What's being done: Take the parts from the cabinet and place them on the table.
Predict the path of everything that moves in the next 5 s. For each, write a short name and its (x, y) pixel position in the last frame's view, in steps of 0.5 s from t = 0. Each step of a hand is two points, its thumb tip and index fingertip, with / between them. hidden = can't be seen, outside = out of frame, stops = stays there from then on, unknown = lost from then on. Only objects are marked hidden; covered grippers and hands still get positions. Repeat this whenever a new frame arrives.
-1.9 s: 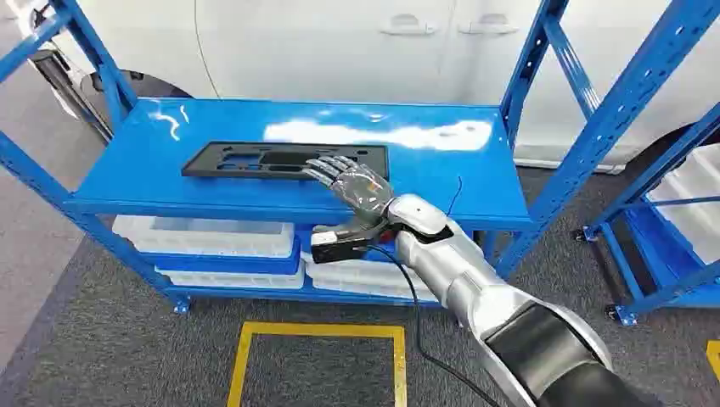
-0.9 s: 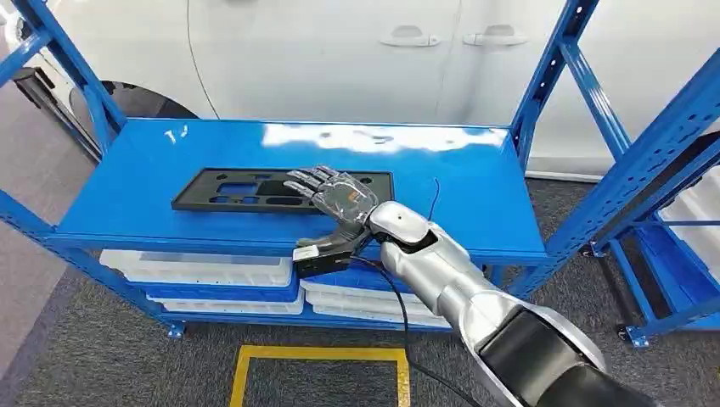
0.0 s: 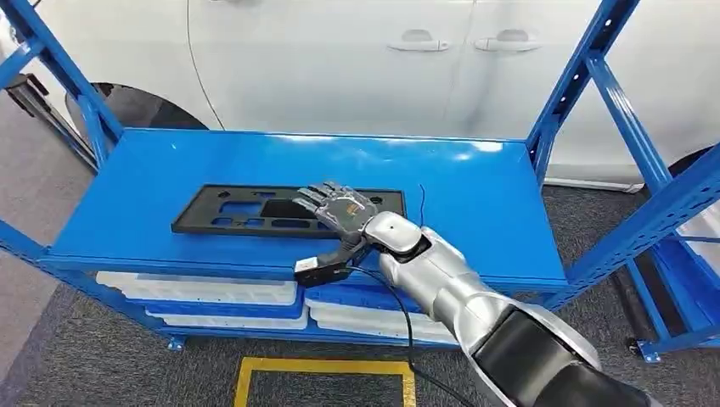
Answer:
black plastic license plate bracket: (294, 211) (306, 213) (298, 171) (289, 90) (373, 128) (372, 186) (381, 166) (386, 163) (390, 158) (394, 154) (398, 150)
right robot hand: (307, 243)/(294, 199) (315, 234)/(312, 207) (315, 196)/(324, 178) (323, 143)/(343, 116) (385, 203)/(412, 167) (386, 275)/(407, 236) (391, 256)/(410, 221) (395, 253)/(414, 221) (397, 250)/(417, 218) (398, 246)/(420, 215) (400, 243)/(422, 212)

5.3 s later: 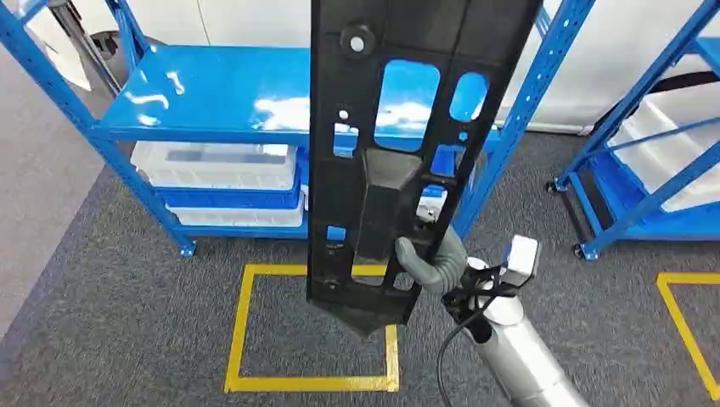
black plastic license plate bracket: (401, 147) (406, 148) (411, 146) (411, 147) (411, 147) (412, 145) (411, 150) (417, 164) (444, 143) (452, 112) (445, 94)
right robot hand: (402, 241)/(424, 210) (405, 242)/(428, 211) (409, 241)/(432, 210) (409, 240)/(433, 210) (410, 239)/(433, 210) (411, 237)/(435, 209) (412, 241)/(435, 212) (421, 248)/(443, 220) (443, 226)/(465, 201) (448, 189)/(468, 169) (441, 161)/(461, 146)

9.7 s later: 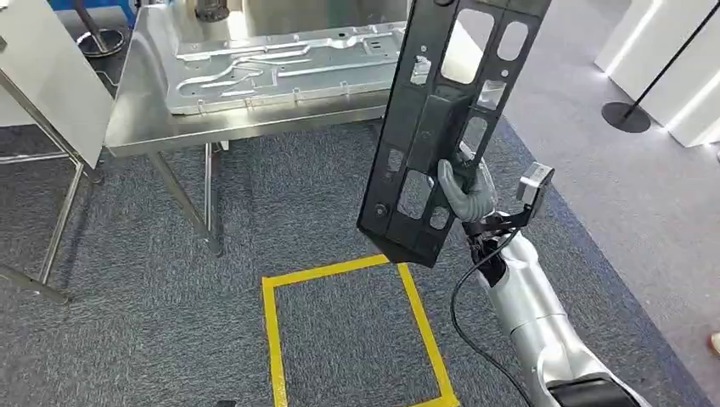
black plastic license plate bracket: (450, 94) (454, 91) (453, 90) (454, 90) (454, 91) (455, 90) (455, 88) (463, 77) (453, 54) (415, 44) (363, 60)
right robot hand: (443, 163)/(464, 145) (448, 160)/(468, 143) (446, 159)/(467, 141) (446, 160)/(467, 141) (447, 161)/(468, 142) (448, 160)/(469, 141) (449, 158)/(470, 140) (459, 149)/(481, 130) (455, 122)/(477, 103) (420, 99)/(443, 81) (384, 110)/(400, 87)

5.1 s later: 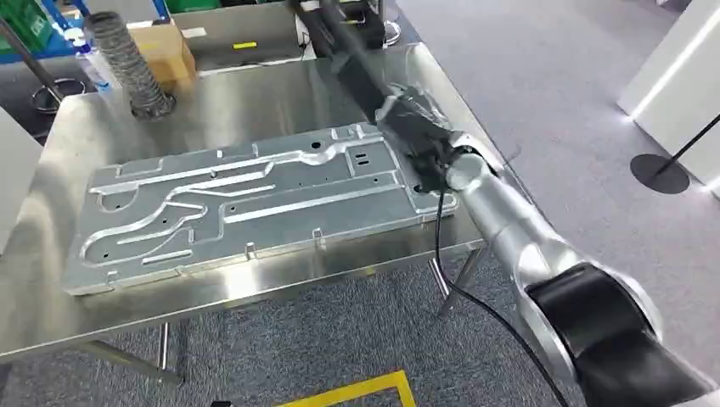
black plastic license plate bracket: (352, 64) (350, 120) (332, 161) (328, 159) (335, 135) (343, 103) (363, 81) (351, 73) (391, 71) (411, 67) (408, 53)
right robot hand: (377, 114)/(391, 89) (356, 139)/(359, 118) (346, 170)/(335, 117) (345, 164)/(337, 109) (348, 153)/(344, 99) (372, 130)/(380, 81) (516, 118)/(521, 69) (540, 177)/(547, 123) (545, 185)/(553, 136) (545, 189)/(554, 142) (548, 196)/(556, 150)

